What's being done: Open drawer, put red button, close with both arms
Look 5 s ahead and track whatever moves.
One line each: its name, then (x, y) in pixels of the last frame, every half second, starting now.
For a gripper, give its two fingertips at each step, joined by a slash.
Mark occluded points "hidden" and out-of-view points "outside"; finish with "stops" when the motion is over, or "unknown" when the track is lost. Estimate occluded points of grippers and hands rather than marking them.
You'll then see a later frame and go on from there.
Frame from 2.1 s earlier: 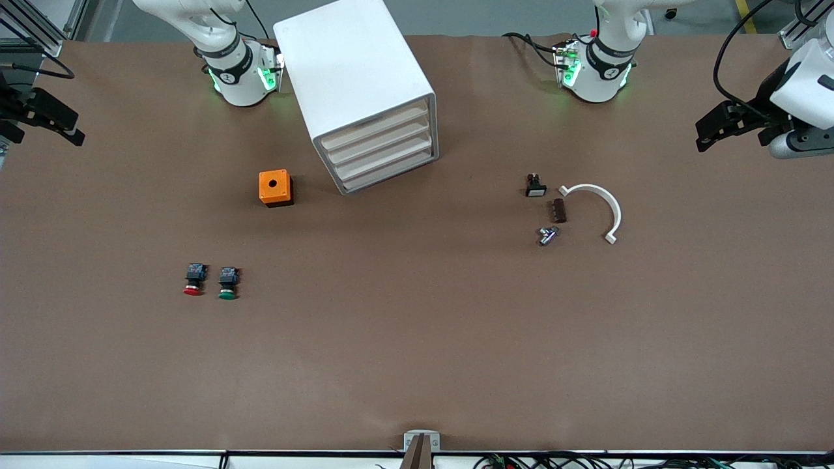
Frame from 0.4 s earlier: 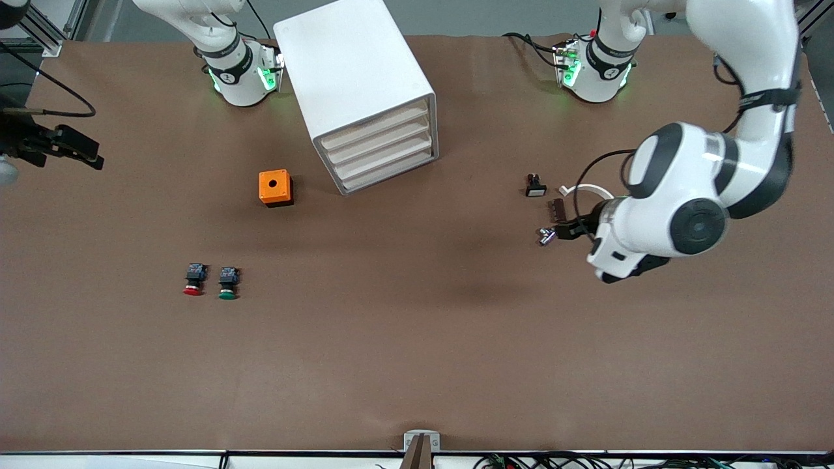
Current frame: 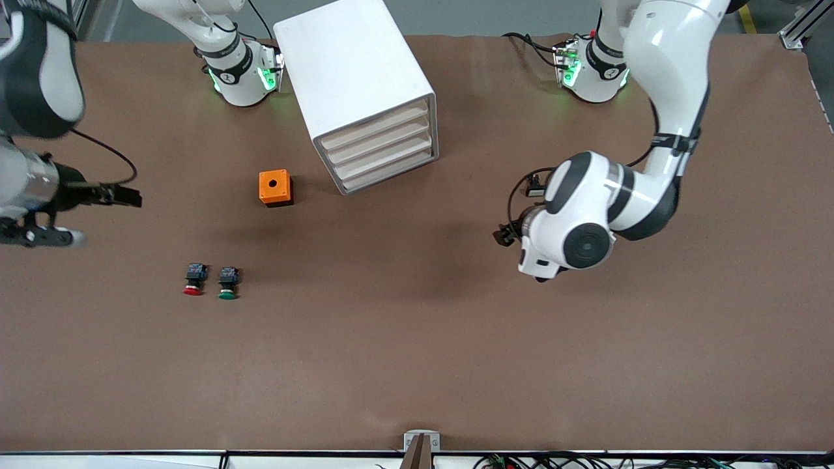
red push button: (195, 279) (195, 279) (195, 279) (195, 279) (195, 279) (195, 279) (194, 279) (189, 280) (184, 273) (185, 246) (234, 215)
white cabinet drawer: (357, 82) (357, 82) (357, 82) (357, 82) (357, 82) (357, 82) (357, 82) (357, 82) (361, 92) (378, 130) (388, 154)
robot's left gripper: (503, 227)/(536, 207) (474, 221)/(498, 193) (460, 215)/(477, 183) (436, 204)/(443, 172) (418, 194)/(416, 165) (399, 180)/(394, 158) (386, 162)/(382, 143) (382, 152)/(378, 136) (375, 140)/(374, 137) (392, 169)/(391, 166) (405, 190)/(405, 187)
robot's right gripper: (92, 200)/(139, 202) (137, 254)/(176, 255) (147, 275)/(184, 277) (160, 277)/(195, 279) (169, 275)/(203, 277) (172, 273)/(205, 275) (181, 274)/(202, 275) (185, 274)/(199, 275) (173, 272)/(188, 273) (178, 239)/(194, 243) (227, 205)/(244, 213)

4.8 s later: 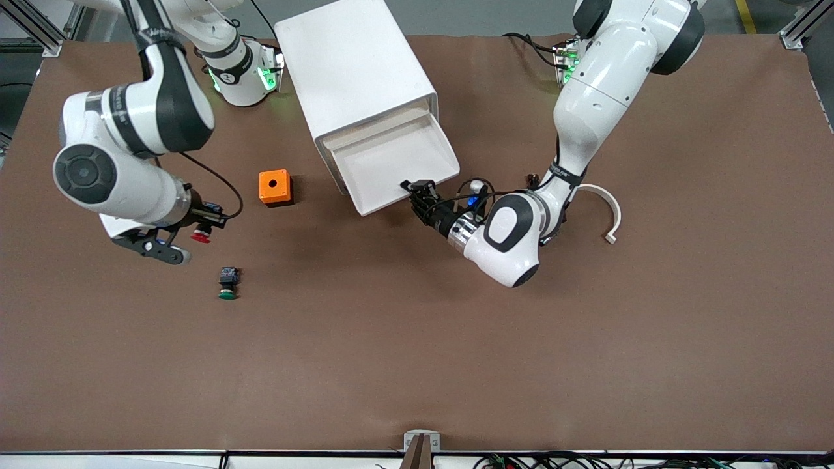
red push button: (205, 225) (290, 196) (354, 179) (386, 185) (391, 185) (391, 185) (391, 185) (391, 185) (388, 181) (383, 171) (378, 157)
white cabinet drawer: (386, 149) (391, 164) (391, 164) (391, 164) (391, 164) (391, 164) (391, 164) (391, 164) (388, 160) (383, 149) (377, 133)
robot's left gripper: (402, 185)/(402, 182) (415, 210)/(415, 198) (442, 243)/(443, 212) (509, 271)/(512, 235) (551, 266)/(563, 231) (538, 279)/(566, 249) (488, 271)/(520, 249) (429, 235)/(464, 222) (404, 209)/(439, 201) (400, 205)/(436, 197) (391, 192)/(426, 183)
robot's right gripper: (203, 214)/(220, 220) (293, 178)/(308, 189) (357, 166)/(368, 179) (388, 174)/(397, 186) (390, 171)/(401, 186) (378, 157)/(400, 187) (286, 141)/(322, 169) (145, 153)/(191, 161) (104, 159)/(152, 160) (74, 152)/(125, 150) (50, 149)/(102, 146)

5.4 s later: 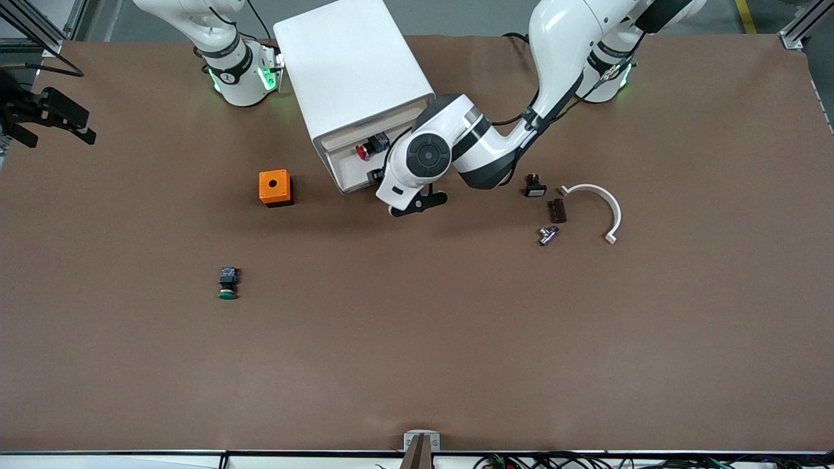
white cabinet drawer: (371, 120) (362, 95) (357, 83) stops
robot's left gripper: (379, 176)/(413, 167) (370, 161)/(403, 152) (366, 150)/(400, 141) (369, 159)/(402, 148) (442, 237)/(475, 220) (536, 268)/(576, 255) (626, 261)/(671, 250) (679, 241)/(729, 230) (693, 205)/(748, 194) (692, 172)/(749, 166) (685, 145)/(741, 140)

